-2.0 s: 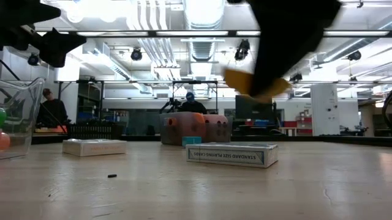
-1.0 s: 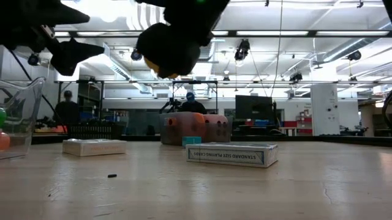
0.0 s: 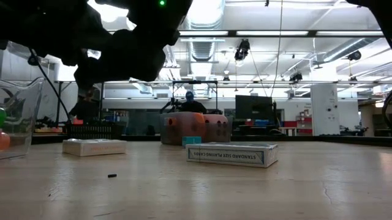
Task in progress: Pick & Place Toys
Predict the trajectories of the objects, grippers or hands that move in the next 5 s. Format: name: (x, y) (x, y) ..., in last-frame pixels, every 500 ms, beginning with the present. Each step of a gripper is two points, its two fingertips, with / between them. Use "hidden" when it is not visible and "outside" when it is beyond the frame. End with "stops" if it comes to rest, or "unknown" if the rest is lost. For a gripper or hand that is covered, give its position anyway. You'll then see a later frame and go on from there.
yellow wooden block: hidden hidden hidden hidden (108, 50) hidden (50, 4) hidden hidden hidden hidden
robot's left gripper: (130, 77)/(128, 54) (129, 68)/(129, 62) (129, 68)/(128, 65) (125, 70)/(125, 68) (109, 49)/(108, 46) (81, 18)/(77, 16) (51, 4)/(46, 2) outside outside outside (113, 31)/(92, 8)
robot's right gripper: (135, 70)/(140, 62) (133, 71)/(139, 63) (134, 71)/(139, 63) (135, 78)/(152, 51) (126, 95)/(145, 71) outside outside outside outside outside/(178, 17) (176, 85)/(197, 93)

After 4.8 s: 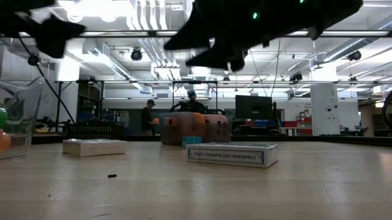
small teal block: (192, 142) (192, 142) (192, 142) (192, 142) (195, 142) hidden hidden hidden hidden hidden (143, 79)
robot's left gripper: (82, 27)/(51, 1) (125, 32)/(110, 11) (120, 37)/(105, 16) (120, 42)/(104, 23) (119, 48)/(103, 30) (116, 57)/(99, 36) (120, 69)/(107, 44) (135, 76)/(128, 52) (153, 81)/(150, 57) (153, 77)/(153, 69) (149, 82)/(148, 76)
robot's right gripper: (165, 48)/(185, 63) (185, 104)/(206, 111) (179, 134)/(201, 132) (173, 149)/(194, 144) (184, 149)/(191, 146) (169, 114)/(175, 108) (144, 73)/(151, 67) (140, 72)/(147, 65) (137, 72)/(144, 65) (137, 71)/(143, 65) (133, 72)/(145, 60)

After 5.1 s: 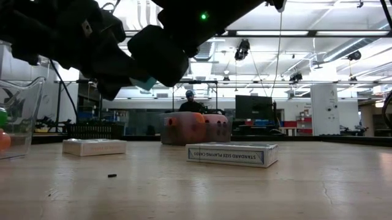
blue playing card box: (232, 154) (232, 154) (232, 154) (232, 154) (232, 154) (232, 154) (232, 154) (228, 154) (211, 155) (201, 152) (200, 151)
robot's left gripper: (148, 83)/(146, 77) (133, 68)/(129, 62) (38, 38)/(19, 29) outside outside (65, 14)/outside (77, 31)/outside (78, 32)/(39, 2) (79, 34)/(41, 5) (79, 37)/(44, 10) (79, 37)/(44, 10)
robot's right gripper: (132, 72)/(147, 58) (94, 58)/(115, 49) outside outside/(183, 1) outside/(183, 4) (178, 47)/(188, 59) (220, 111)/(228, 117) (238, 154)/(244, 153) (221, 175)/(229, 169) (210, 118)/(210, 117) (218, 141)/(218, 139)

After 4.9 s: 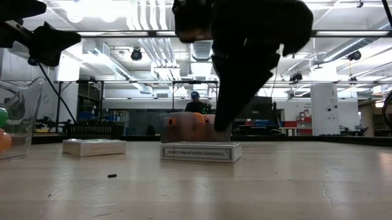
blue playing card box: (201, 152) (198, 150) (198, 150) (198, 149) (196, 144) (184, 120) (172, 96) (165, 81) (163, 80) (161, 78) (153, 74)
robot's left gripper: (79, 37)/(44, 10) (79, 37)/(44, 10) (79, 38)/(43, 11) (79, 39)/(43, 13) (79, 40)/(43, 15) (79, 41)/(43, 16) (99, 60)/(86, 30) (126, 68)/(122, 38) (154, 77)/(156, 48) (158, 80)/(160, 65) (156, 75)/(156, 71)
robot's right gripper: (216, 130)/(216, 130) (215, 160)/(219, 145) (215, 148)/(221, 133) (213, 171)/(215, 156) (218, 184)/(214, 170) (191, 152)/(194, 139) (177, 117)/(185, 99) (168, 89)/(178, 72) (168, 88)/(179, 70) (168, 87)/(179, 69) (167, 86)/(179, 67)

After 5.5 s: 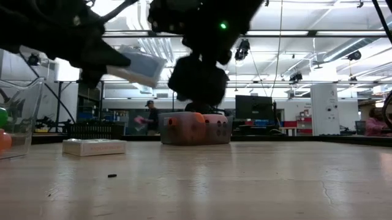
blue playing card box: (134, 66) (115, 59) (114, 68) (104, 87) (97, 112) (101, 118) (104, 122) hidden hidden hidden hidden
red playing card box: (94, 147) (94, 147) (94, 147) (94, 147) (94, 147) (94, 147) (94, 147) (94, 147) (94, 147) (94, 147) (116, 148)
robot's left gripper: (131, 70)/(130, 67) (112, 62)/(110, 59) (113, 72)/(113, 69) (103, 89)/(106, 88) (94, 115)/(98, 115) (92, 122)/(104, 121) (96, 109)/(114, 106) (119, 85)/(130, 78) (112, 41)/(99, 21) (98, 34)/(80, 15) (98, 35)/(80, 15)
robot's right gripper: (179, 97)/(186, 78) (73, 22)/(89, 32) outside/(206, 9) (245, 7)/(234, 25) (245, 6)/(234, 25) (246, 5)/(235, 24) (246, 9)/(235, 28) (246, 10)/(235, 29) (188, 54)/(188, 70) (85, 105)/(114, 106) (98, 149)/(126, 137)

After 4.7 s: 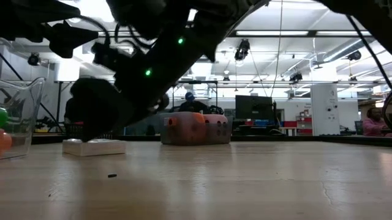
red playing card box: (94, 147) (130, 149) (160, 151) (163, 152) (162, 151) stops
robot's right gripper: (83, 135)/(113, 125) (125, 156)/(148, 140) (162, 140)/(173, 124) (160, 140)/(176, 130) (190, 139)/(202, 122) (175, 141)/(183, 128) (165, 172)/(175, 159) (166, 167)/(174, 152) (170, 146)/(170, 146) (168, 123)/(168, 123) (166, 129)/(169, 121)

